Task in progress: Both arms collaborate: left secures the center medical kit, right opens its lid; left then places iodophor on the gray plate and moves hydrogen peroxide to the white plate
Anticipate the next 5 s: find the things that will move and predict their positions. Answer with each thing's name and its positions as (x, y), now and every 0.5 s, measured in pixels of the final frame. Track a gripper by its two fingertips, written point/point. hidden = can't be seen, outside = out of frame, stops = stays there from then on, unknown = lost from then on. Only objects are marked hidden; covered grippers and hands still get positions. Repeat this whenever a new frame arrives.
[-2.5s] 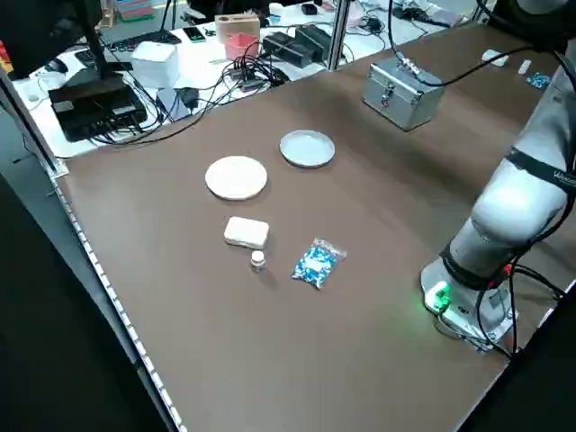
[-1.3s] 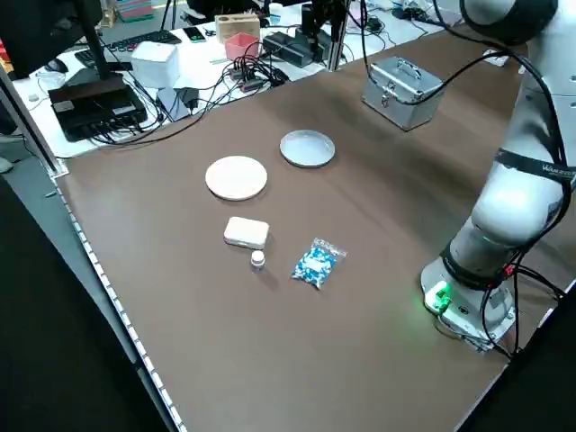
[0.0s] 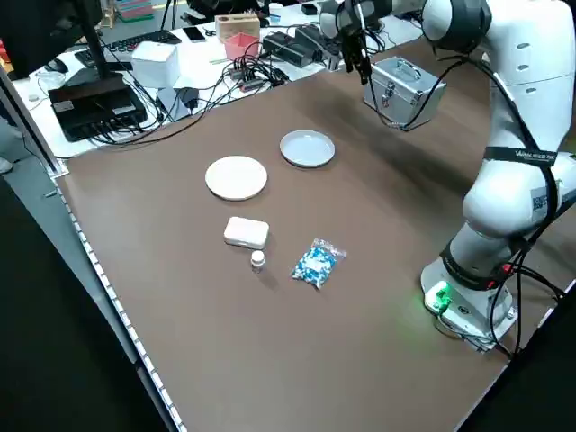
left gripper: (349, 71)/(365, 84) (357, 78)/(372, 91) (364, 85)/(380, 98) (371, 92)/(386, 105) (372, 92)/(387, 105) stops
right gripper: outside outside outside outside outside (404, 50)/(422, 58) (404, 56)/(419, 63) (404, 62)/(416, 68) stops

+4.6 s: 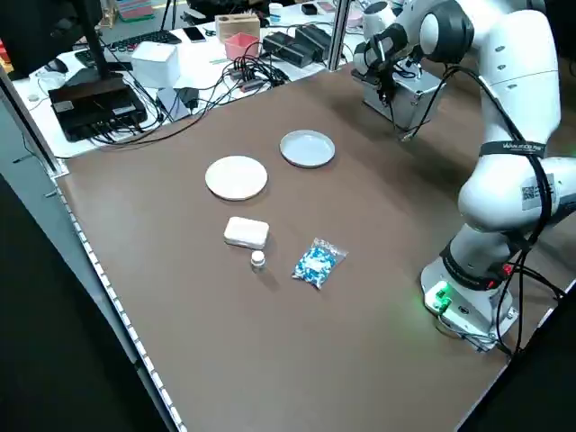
silver metal medical kit with hinged lid: (403, 93) (403, 93) (403, 93) (404, 91) (405, 89) (406, 87) (408, 84) (410, 81) (411, 80) stops
right gripper: (407, 65)/(411, 67) (407, 64)/(411, 67) (407, 64)/(411, 67) (409, 61)/(413, 63) (413, 55)/(418, 58) (419, 49)/(423, 52) (425, 45)/(429, 47) (430, 43)/(435, 46) (433, 43)/(438, 46) (436, 43)/(441, 46) (440, 44)/(444, 47)

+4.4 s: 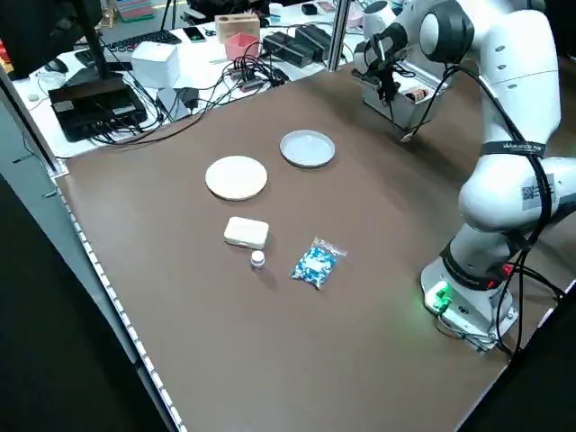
left gripper: (375, 94)/(387, 104) (374, 87)/(390, 97) (374, 80)/(393, 90) (376, 71)/(397, 80) (400, 74)/(418, 84) (418, 77)/(434, 86) (414, 77)/(430, 87) (417, 82)/(431, 92) (419, 85)/(432, 94) stops
right gripper: (436, 43)/(440, 46) (439, 44)/(443, 47) (442, 45)/(447, 48) (444, 46)/(448, 49) (444, 46)/(451, 50) (444, 45)/(454, 51) (444, 43)/(458, 50) outside outside outside outside

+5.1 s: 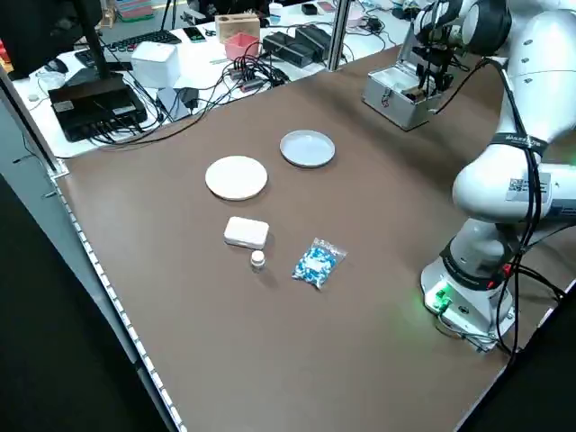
brown iodophor bottle with orange cap: (416, 96) (416, 96) (416, 96) (417, 92) (418, 88) (414, 82) (390, 67) (367, 52) (346, 46) (329, 47) (312, 49)
left gripper: (419, 89)/(432, 98) (418, 91)/(429, 99) (418, 94)/(427, 100) (419, 89)/(428, 95) (420, 84)/(429, 90) (416, 77)/(425, 83) (392, 61)/(401, 67) (368, 45)/(377, 51) (347, 39)/(357, 45) (328, 41)/(339, 47) (309, 43)/(321, 49)

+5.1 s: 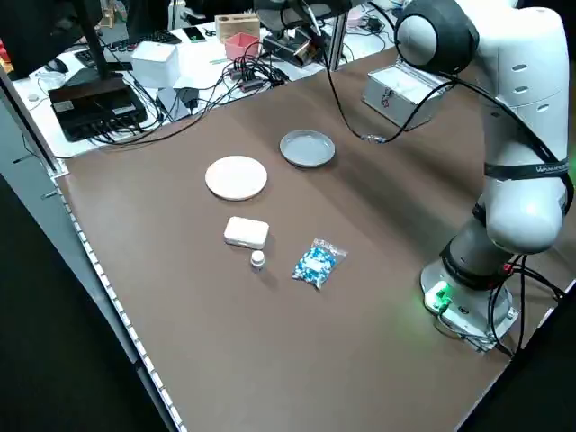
brown iodophor bottle with orange cap: (307, 50) (302, 60) hidden hidden (307, 127) (307, 130) (307, 135) stops
left gripper: (304, 43)/(316, 50) (299, 54)/(311, 59) (297, 80)/(310, 85) (298, 101)/(311, 106) (301, 117)/(313, 122) (301, 124)/(315, 130) (301, 129)/(316, 136) (304, 124)/(320, 131) (315, 99)/(331, 107) (327, 76)/(343, 85) (341, 62)/(357, 71)

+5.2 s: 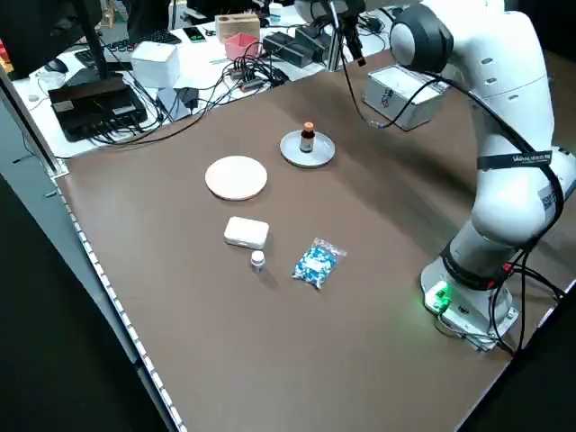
left gripper: (347, 57)/(363, 65) (364, 61)/(379, 64) (381, 66)/(395, 64) (397, 71)/(410, 64) (395, 77)/(408, 71) (394, 84)/(405, 78) (393, 89)/(403, 85) stops

